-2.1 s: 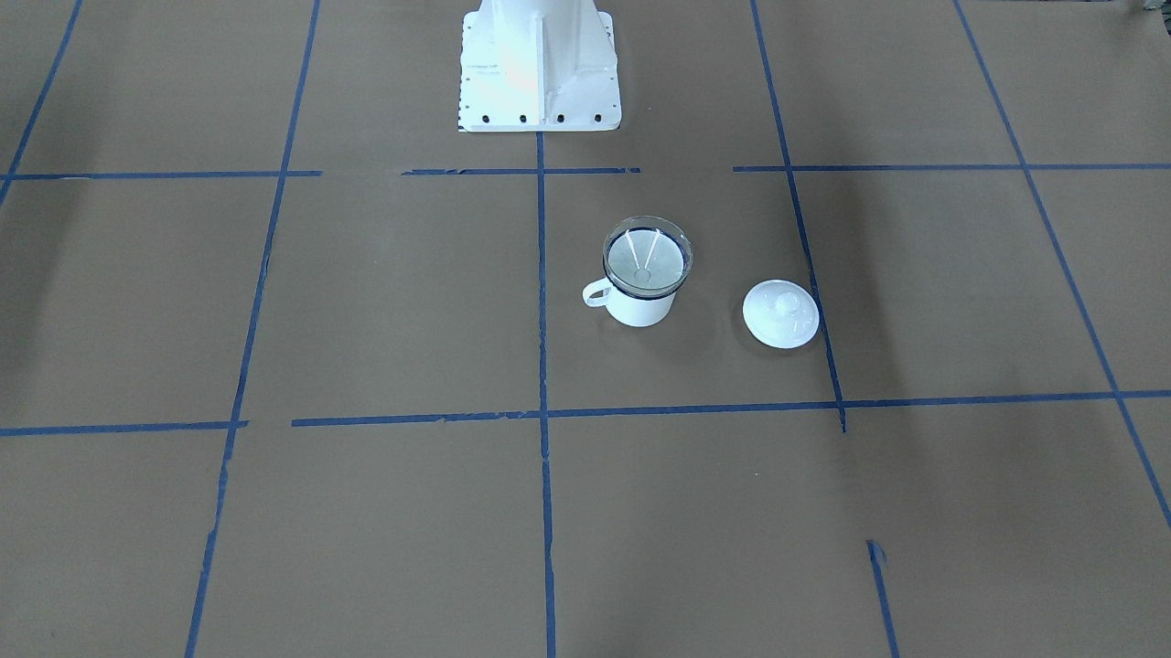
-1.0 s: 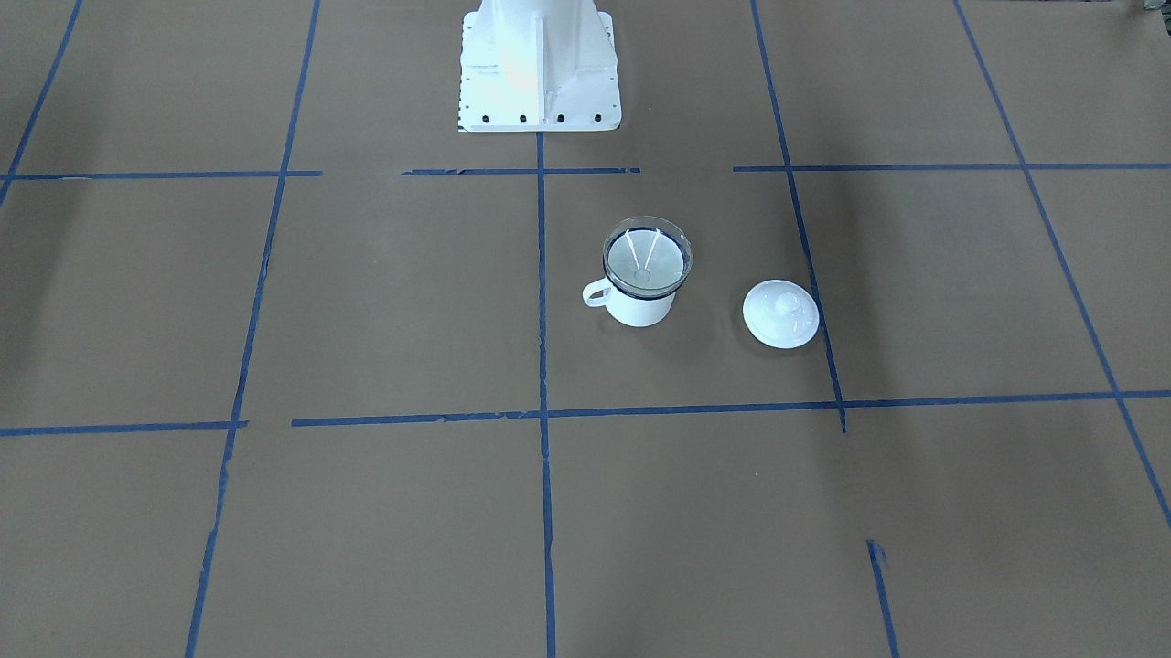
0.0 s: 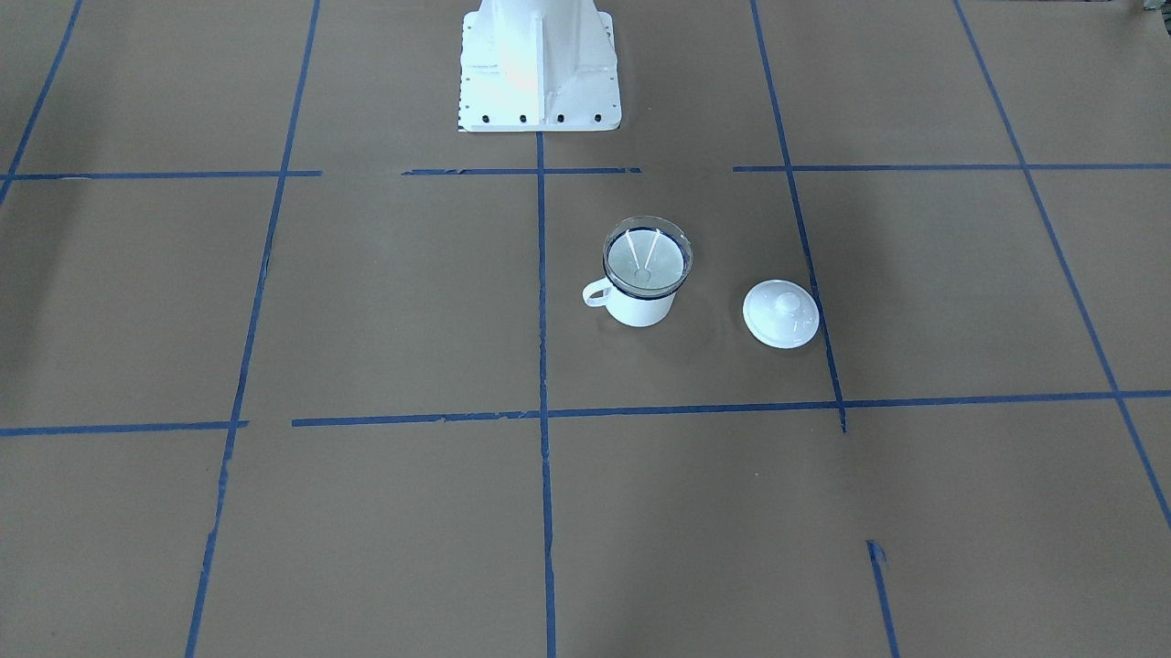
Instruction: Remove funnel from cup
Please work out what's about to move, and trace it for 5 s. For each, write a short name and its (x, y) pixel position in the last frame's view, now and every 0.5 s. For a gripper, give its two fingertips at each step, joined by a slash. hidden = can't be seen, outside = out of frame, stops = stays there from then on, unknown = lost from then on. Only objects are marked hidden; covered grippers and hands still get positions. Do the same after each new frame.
clear plastic funnel: (646, 265) (646, 265) (646, 265) (646, 265) (646, 265) (644, 262) (641, 256) (644, 247) (679, 229) (731, 299) (784, 369)
robot's left gripper: outside (1129, 241)/(1039, 230) (855, 246)/(775, 234) (758, 266)/(687, 256) (720, 268)/(655, 260) (699, 270)/(666, 266) (680, 264)/(677, 264) (680, 257)/(677, 256) (729, 237)/(726, 236) (781, 248)/(777, 247) (834, 369)/(830, 368)

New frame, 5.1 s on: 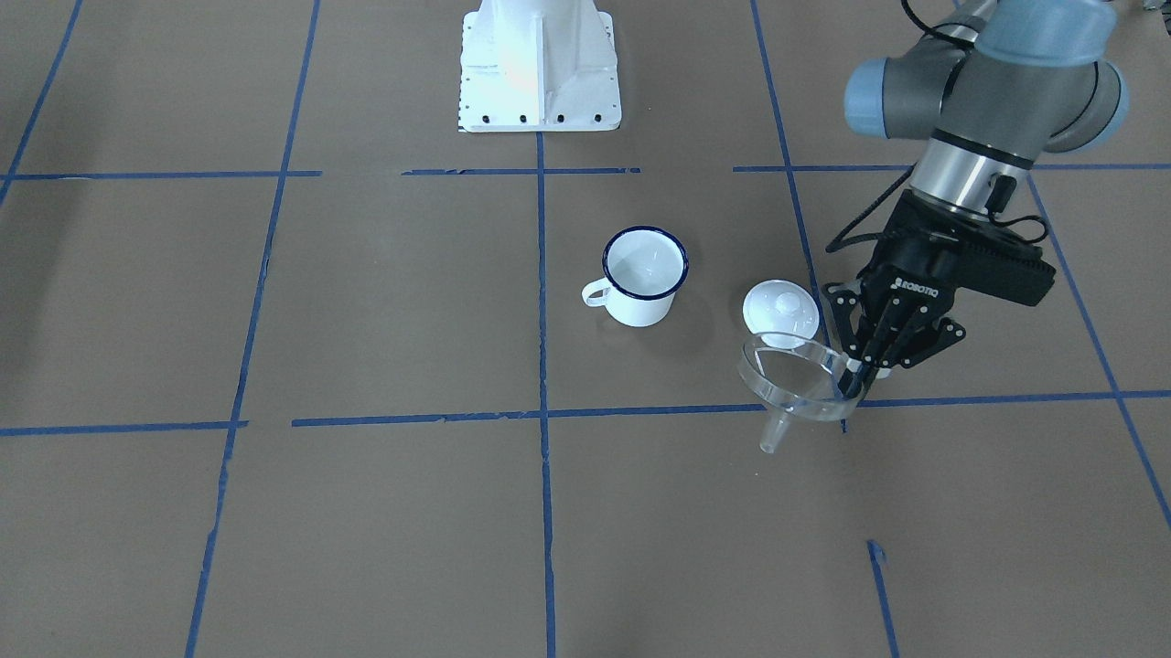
clear plastic funnel: (796, 386) (787, 410) (777, 434) (776, 450) (786, 456) (795, 462) stops
robot's left gripper: (852, 397)/(848, 396) (867, 468)/(863, 468) (813, 445)/(810, 444) (820, 449)/(817, 449) (835, 457)/(831, 457) (865, 453)/(809, 450) (874, 419)/(808, 407) (900, 342)/(833, 330) (861, 310)/(794, 301) (840, 321)/(774, 319) (837, 323)/(773, 321)

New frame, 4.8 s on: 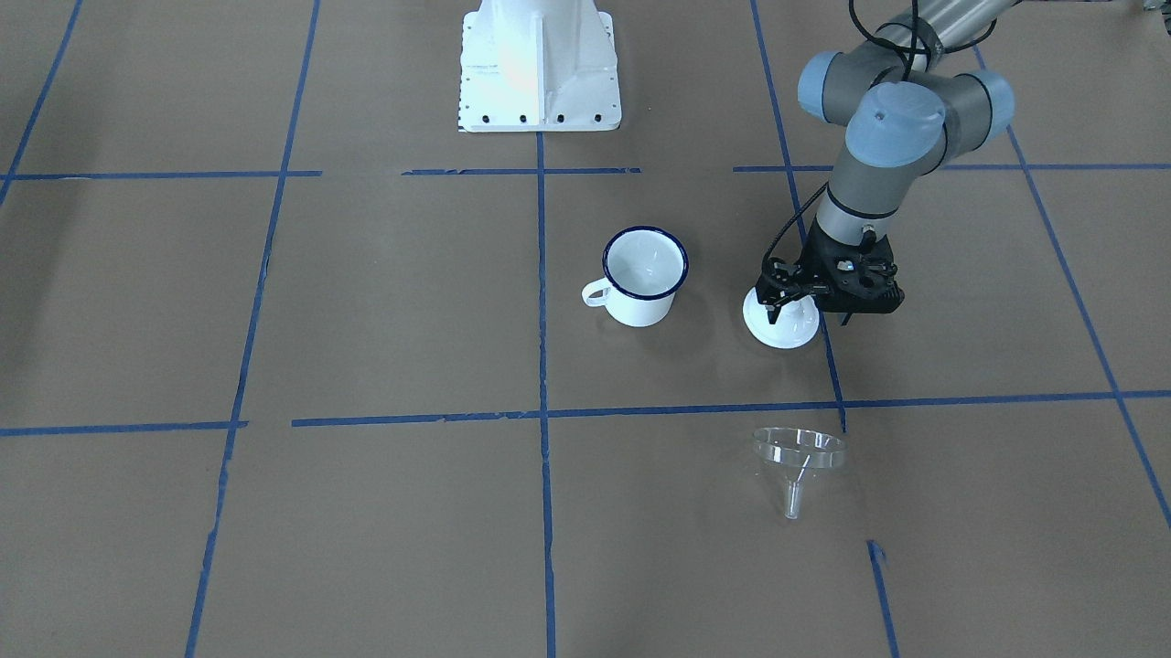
robot's left gripper: (837, 323)/(772, 321) (834, 317)/(771, 315) (827, 315)/(771, 314) (821, 317)/(772, 316) (816, 315)/(772, 313) (812, 312)/(769, 310) (809, 312)/(770, 310) (808, 313)/(771, 311) (807, 312)/(771, 310) (799, 307)/(770, 305) (795, 302)/(772, 300)

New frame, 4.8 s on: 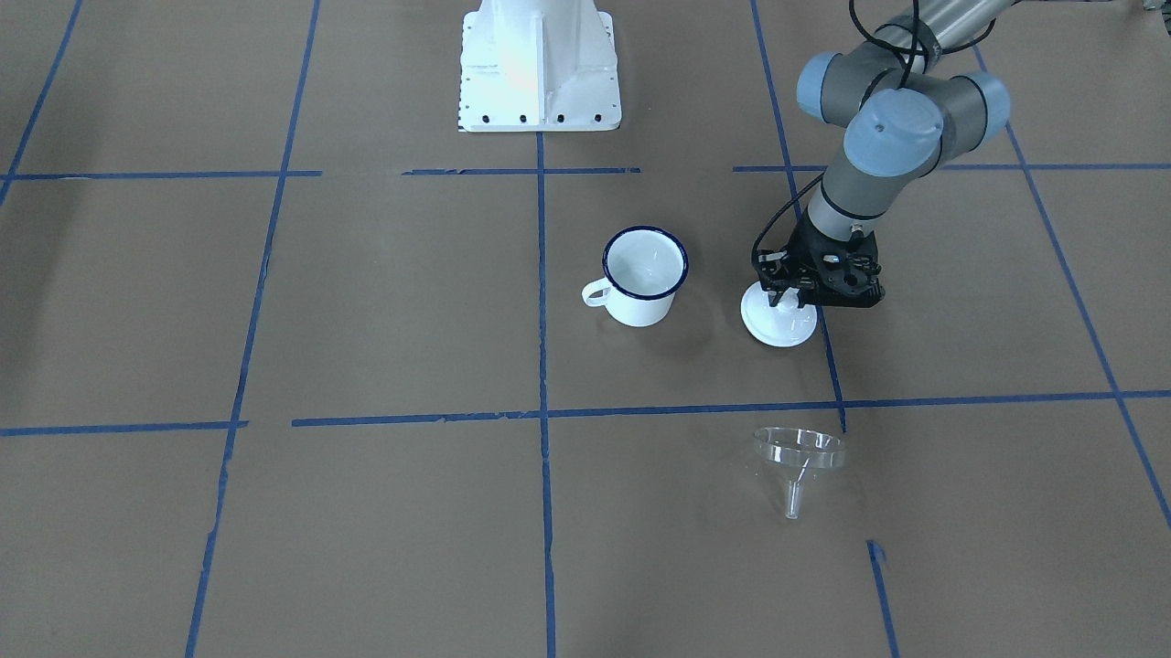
white round lid: (778, 313) (789, 275) (766, 234) (708, 218) (639, 236) (643, 247) (646, 254) stops
robot's left gripper: (795, 305)/(772, 304) (800, 276)/(775, 274) (801, 214)/(772, 213) (708, 197)/(680, 197) (654, 222)/(627, 224) (656, 238)/(630, 240) (663, 240)/(638, 242) (662, 240)/(636, 241) (660, 240)/(634, 241) (661, 242)/(633, 243) (680, 238)/(620, 240)

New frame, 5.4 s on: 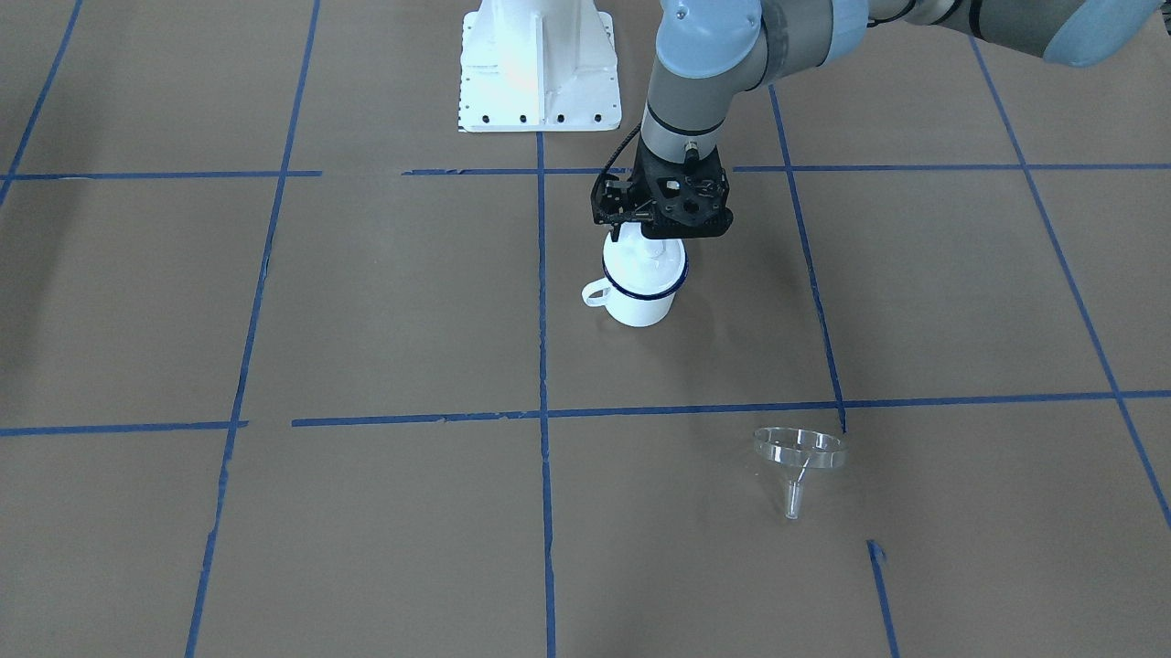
robot's left gripper: (683, 235)/(615, 237) (672, 228)/(605, 230) (658, 224)/(591, 223) (647, 220)/(582, 218) (645, 224)/(580, 222) (644, 227)/(579, 224) (655, 207)/(589, 202) (745, 231)/(671, 224) (891, 294)/(808, 280) (1134, 327)/(1042, 310) outside

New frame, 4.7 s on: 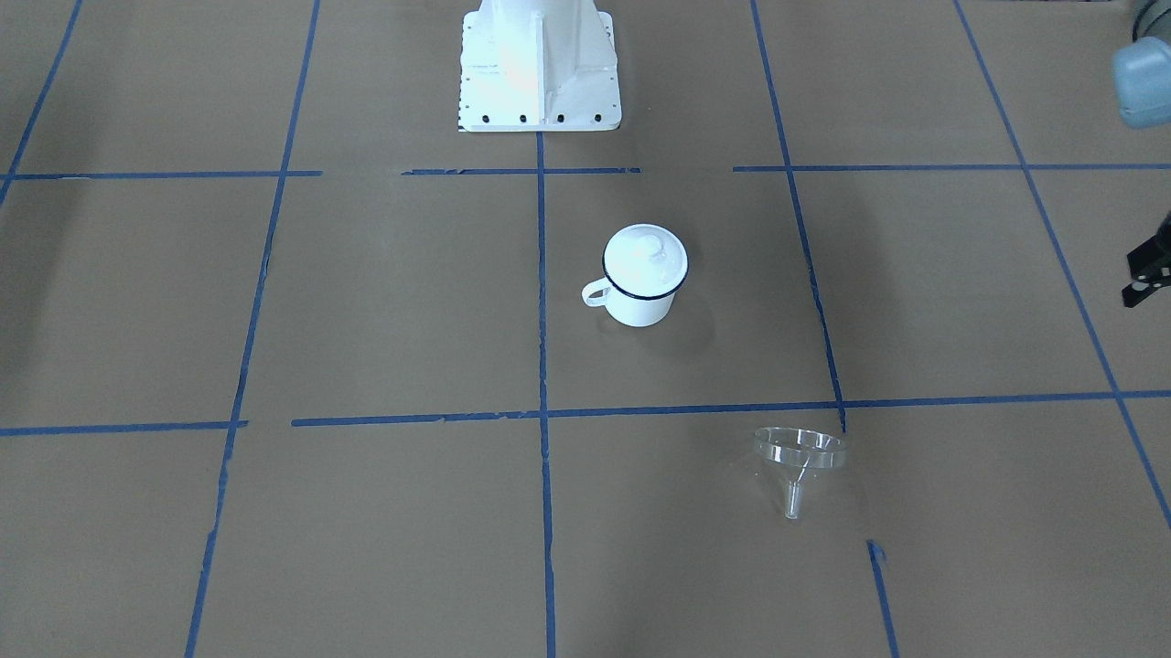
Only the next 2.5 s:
robot's left gripper: outside/(1126, 301) outside outside outside stops

